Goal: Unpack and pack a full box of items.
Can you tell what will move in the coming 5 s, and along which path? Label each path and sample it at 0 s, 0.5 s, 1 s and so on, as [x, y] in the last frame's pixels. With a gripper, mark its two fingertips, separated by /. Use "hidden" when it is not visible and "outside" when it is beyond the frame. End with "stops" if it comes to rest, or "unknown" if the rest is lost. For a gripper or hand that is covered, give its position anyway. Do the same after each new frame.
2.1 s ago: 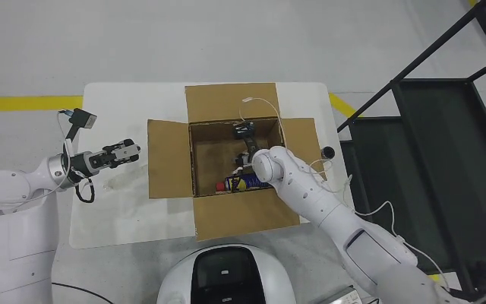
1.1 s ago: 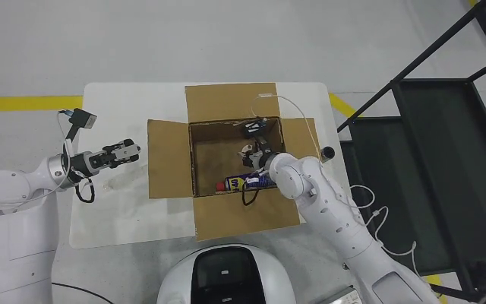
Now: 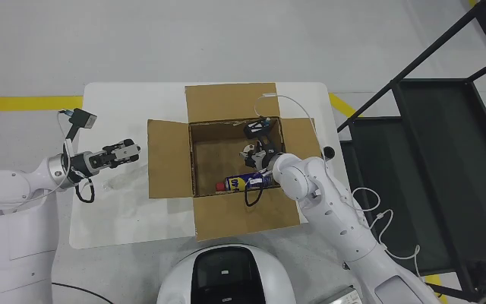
shiny metal ring fitting: [249, 150] [254, 149] [311, 162] [323, 170] [328, 176] [327, 179] [326, 179] [326, 179] [326, 179] hidden hidden
robot's right gripper: [239, 154]/[251, 149] [245, 154]/[256, 146] [300, 164]/[311, 160] [317, 168]/[327, 169] [320, 175]/[330, 178] [318, 171]/[328, 174] [311, 169]/[336, 177] [332, 150]/[365, 162] [257, 144]/[292, 131] [234, 161]/[264, 136] [237, 170]/[255, 134]

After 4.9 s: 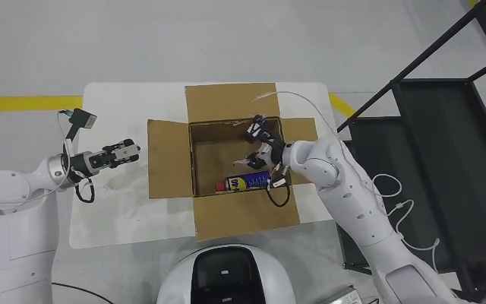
blue WD-40 spray can: [245, 182] [245, 182] [245, 182] [245, 178] [246, 173] [246, 167] [245, 156] [253, 146] [298, 153] [298, 152] [344, 161]
robot's left gripper: [141, 147]/[138, 149] [141, 147]/[138, 149] [141, 147]/[138, 149] [141, 147]/[138, 149] [141, 147]/[138, 148] [102, 138]/[91, 133] stops
robot's right gripper: [234, 167]/[256, 134] [241, 182]/[244, 142] [240, 186]/[243, 147] [235, 190]/[236, 153] [235, 188]/[236, 161] [233, 178]/[234, 161] [232, 164]/[233, 146] [244, 159]/[247, 136] [285, 161]/[296, 138] [286, 160]/[297, 137] [342, 158]/[361, 145]

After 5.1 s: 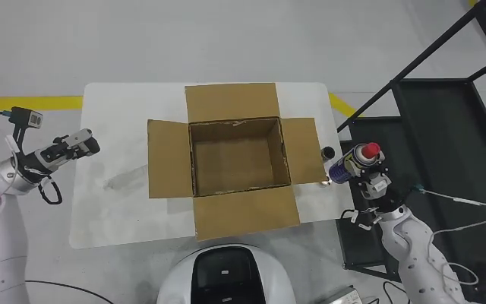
blue WD-40 spray can: [353, 163] [353, 172] [353, 180] [353, 188] [347, 190] [342, 191] [342, 193] [342, 195] [342, 196] [349, 196] [339, 180]
robot's right gripper: [345, 160]/[363, 149] [345, 160]/[363, 148] [346, 183]/[364, 175] [345, 185]/[363, 176] [339, 187]/[356, 181] [334, 186]/[352, 180] [329, 206]/[359, 194] [326, 206]/[356, 194] [325, 196]/[347, 187] [337, 196]/[351, 187] [321, 182]/[341, 167]

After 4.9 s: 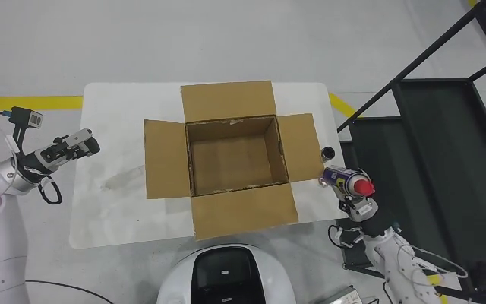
blue WD-40 spray can: [347, 181] [306, 175] [306, 170] [288, 164] [257, 159] [253, 158] [246, 163] [235, 168] [234, 176] [234, 183] [235, 183]
robot's right gripper: [331, 184]/[350, 170] [288, 180]/[306, 163] [286, 180]/[303, 163] [280, 161]/[298, 141] [245, 170]/[249, 147] [245, 169]/[249, 147] [249, 178]/[245, 157] [237, 179]/[232, 159] [242, 192]/[234, 165] [230, 184]/[225, 139] [250, 158]/[269, 107]

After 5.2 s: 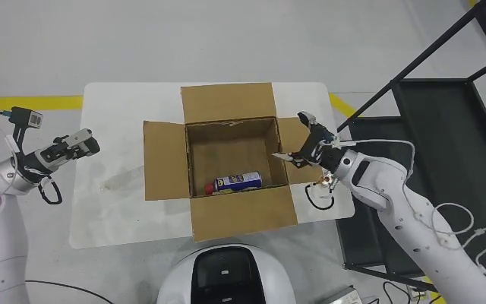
shiny metal ring fitting: [326, 179] [326, 179] [326, 179] [326, 179] [326, 179] [326, 179] [332, 173] [339, 167] [330, 158] [310, 147] [285, 145]
robot's right gripper: [271, 159]/[298, 113] [284, 160]/[315, 117] [319, 173]/[347, 146] [321, 184]/[349, 160] [319, 196]/[345, 177] [311, 188]/[337, 174] [312, 184]/[332, 175] [321, 176]/[330, 171] [331, 156]/[341, 149] [291, 150]/[300, 140] [291, 149]/[300, 139]

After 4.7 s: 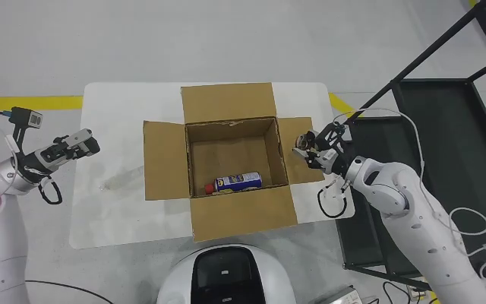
shiny metal ring fitting: [302, 142] [273, 147] [245, 153] [247, 157] [248, 162] [250, 166] stops
robot's right gripper: [291, 150]/[301, 140] [280, 149]/[288, 138] [240, 159]/[245, 146] [244, 162]/[249, 151] [243, 165]/[247, 154] [237, 165]/[253, 132] [277, 158]/[301, 125] [325, 152]/[358, 139] [314, 160]/[344, 149] [307, 159]/[338, 150] [312, 155]/[325, 151]

